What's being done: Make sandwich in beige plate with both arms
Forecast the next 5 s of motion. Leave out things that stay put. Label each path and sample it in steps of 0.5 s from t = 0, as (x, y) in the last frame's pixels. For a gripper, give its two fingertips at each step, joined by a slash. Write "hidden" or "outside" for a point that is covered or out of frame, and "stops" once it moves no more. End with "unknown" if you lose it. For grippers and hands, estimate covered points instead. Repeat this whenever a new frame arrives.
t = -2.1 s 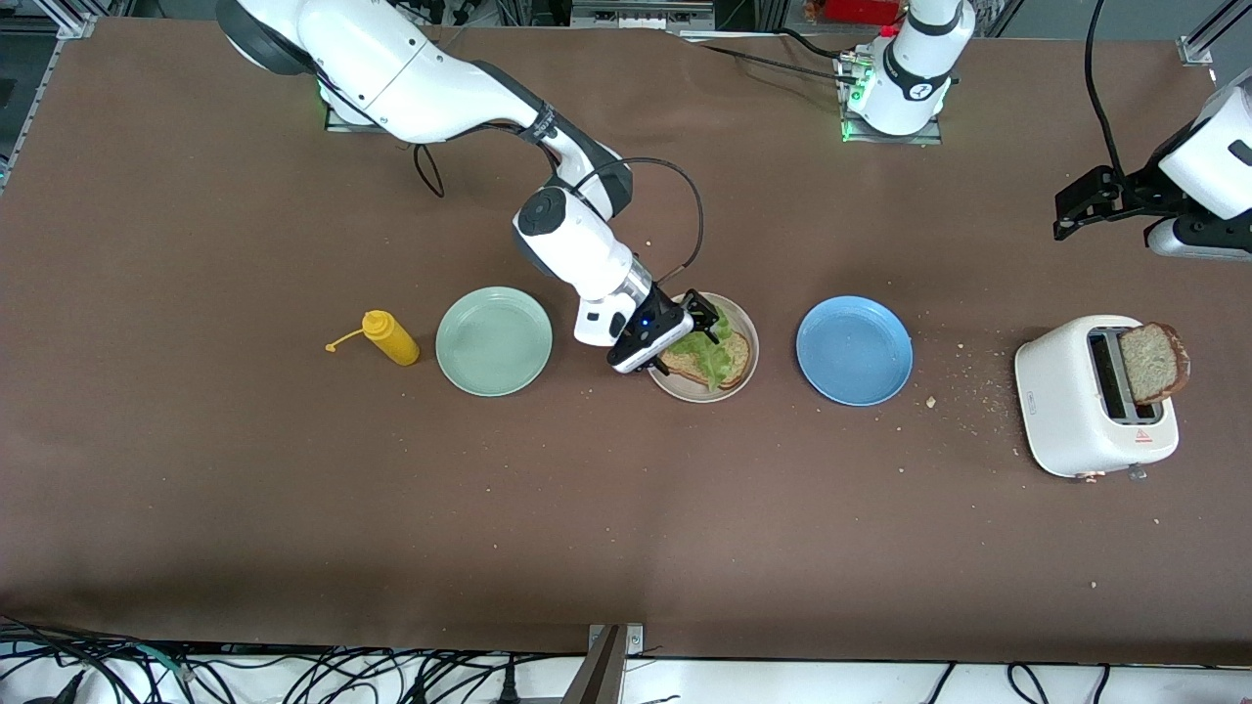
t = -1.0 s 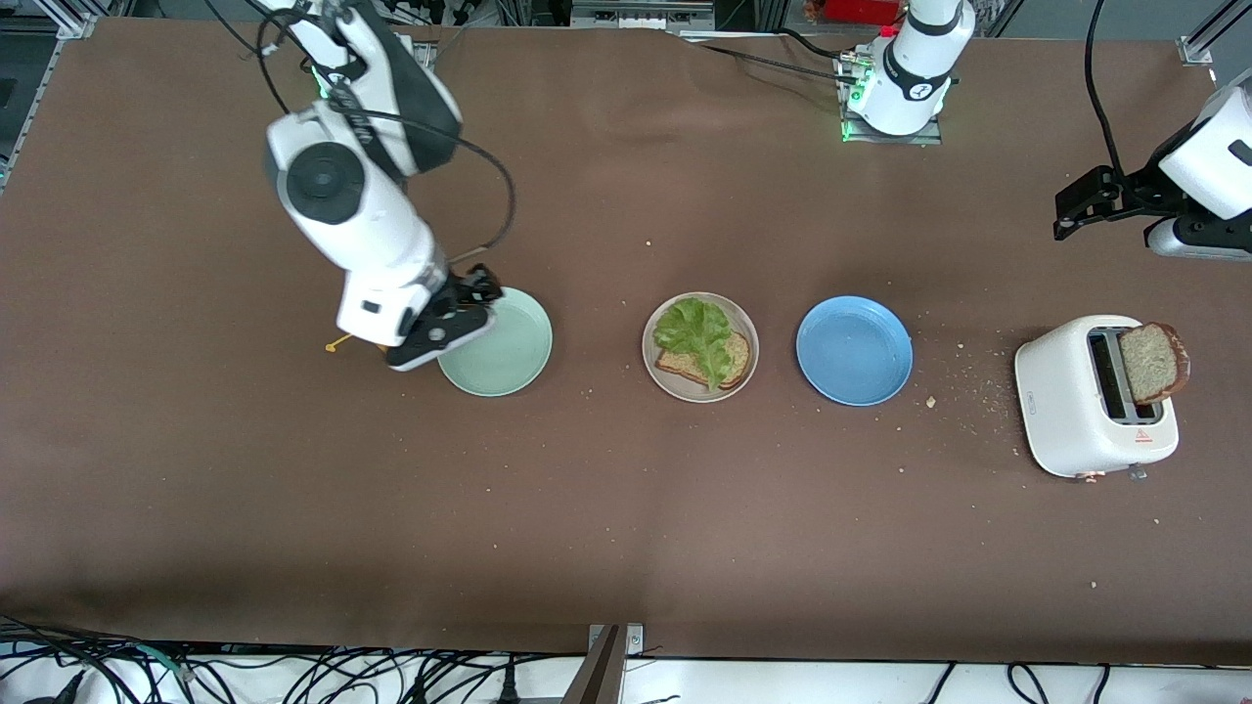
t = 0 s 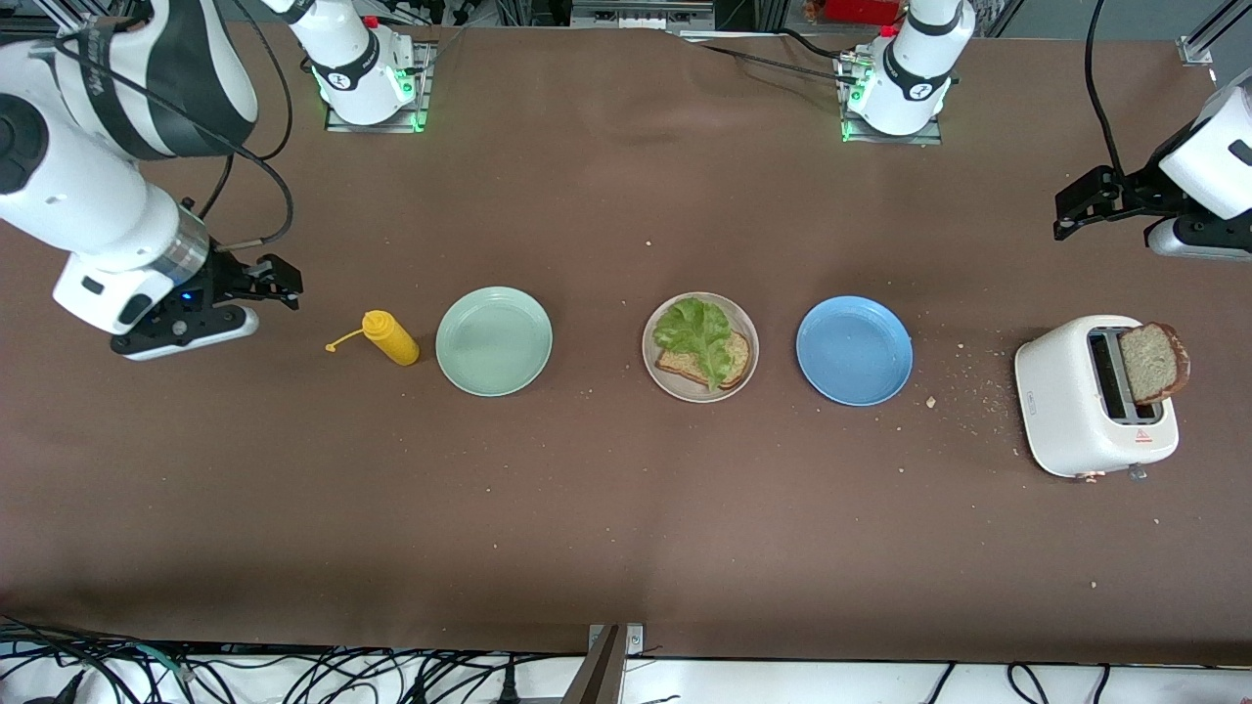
robot's left gripper: (1060, 232)/(1143, 238) (1060, 232)/(1143, 238) (1060, 232)/(1143, 238) (1060, 232)/(1143, 238) (1060, 232)/(1143, 238) (1060, 232)/(1143, 238) (1060, 232)/(1143, 238) (1060, 232)/(1143, 238) (1060, 232)/(1143, 238) (1080, 240)/(1162, 242) (1131, 281)/(1203, 275)
robot's right gripper: (217, 318)/(288, 302) (152, 280)/(229, 275) (113, 256)/(189, 255) (93, 258)/(169, 260) (94, 260)/(170, 261) (115, 265)/(193, 263) (114, 270)/(193, 268) stops

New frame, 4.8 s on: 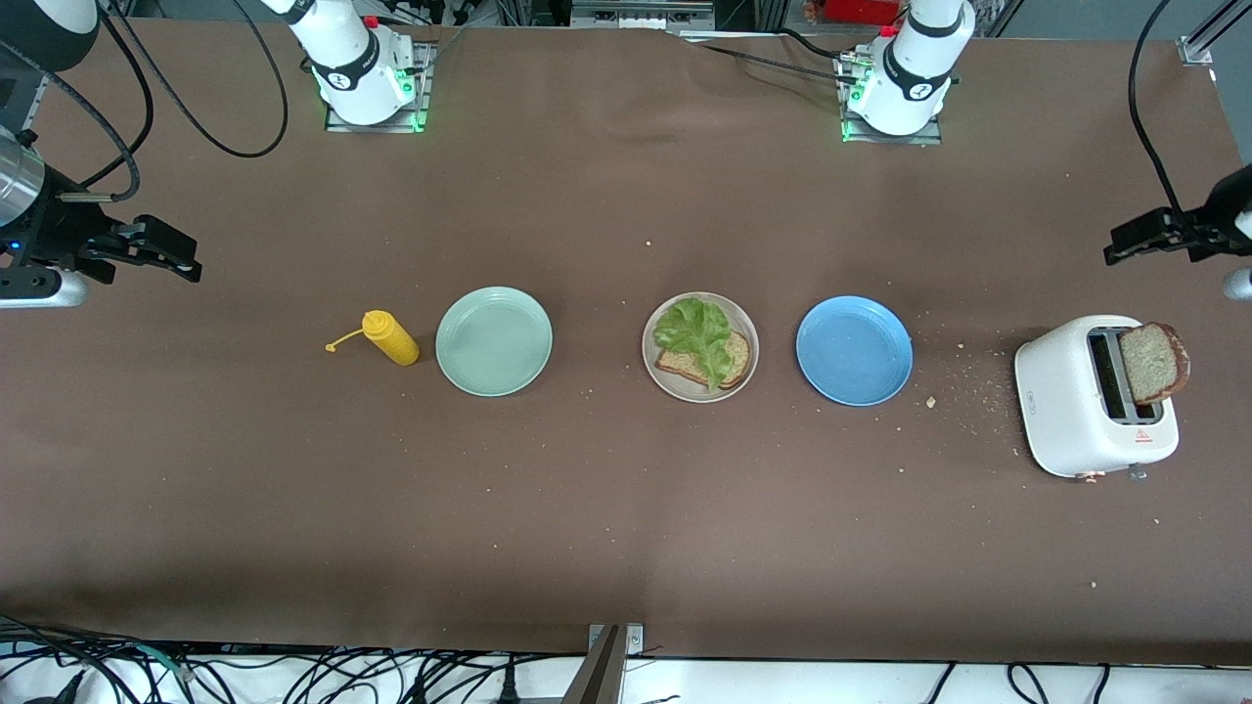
slice of toast: (1154, 362) (1154, 362) (1154, 362) (1153, 361) (1140, 357) (1093, 344) (1046, 332) (867, 307) (749, 288) (708, 294) (679, 305)
robot's left gripper: (1111, 258)/(1188, 254) (1156, 326)/(1224, 322) (1177, 367)/(1242, 366) (1141, 366)/(1176, 366) (1162, 355)/(1170, 355) (1196, 318)/(1202, 319) (1080, 316)/(1087, 318) (876, 297)/(881, 300) (762, 290)/(766, 292) (694, 296)/(698, 298) (676, 307)/(680, 309)

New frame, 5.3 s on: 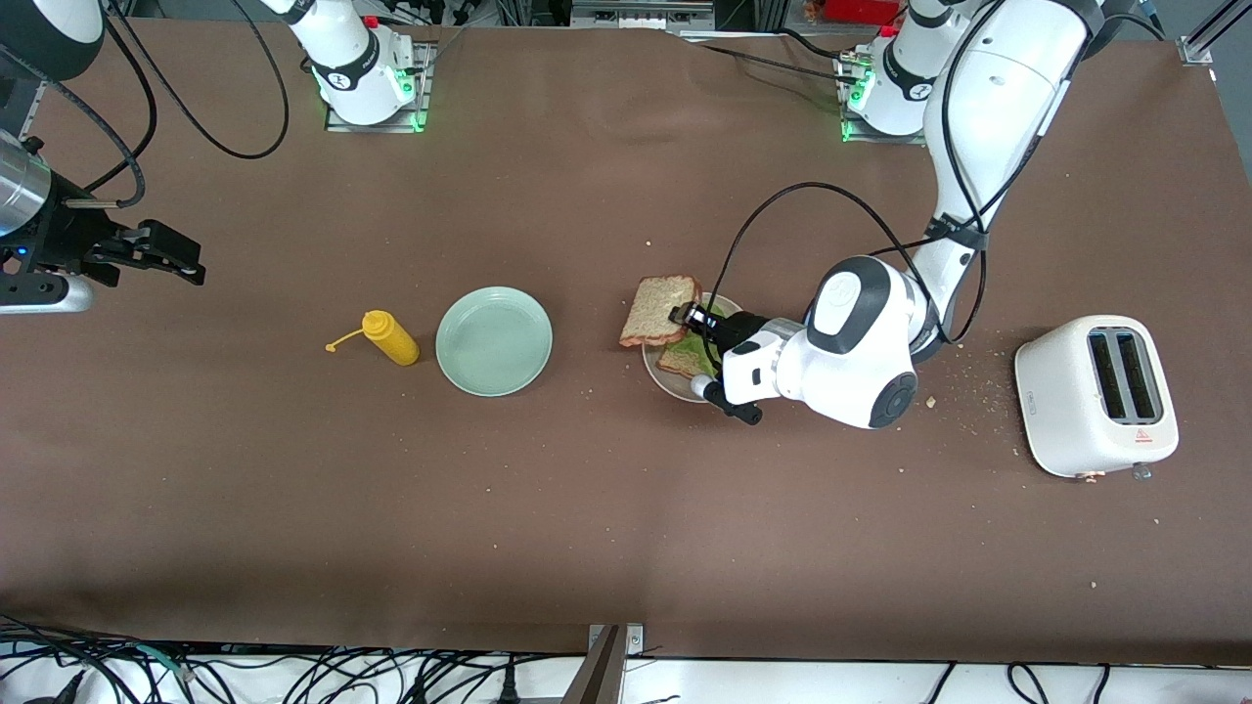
slice of toast: (661, 311) (690, 328) (691, 332) (694, 335) (698, 344) stops
robot's left gripper: (673, 312)/(676, 314) (703, 330)/(706, 332) (702, 334)/(705, 336) (715, 335)/(725, 346) (723, 329)/(751, 363) (764, 316)/(803, 353) (831, 327)/(883, 365) (922, 279)/(995, 310) (1000, 253)/(1082, 278) (1060, 241)/(1146, 257) (1032, 233)/(1117, 241)

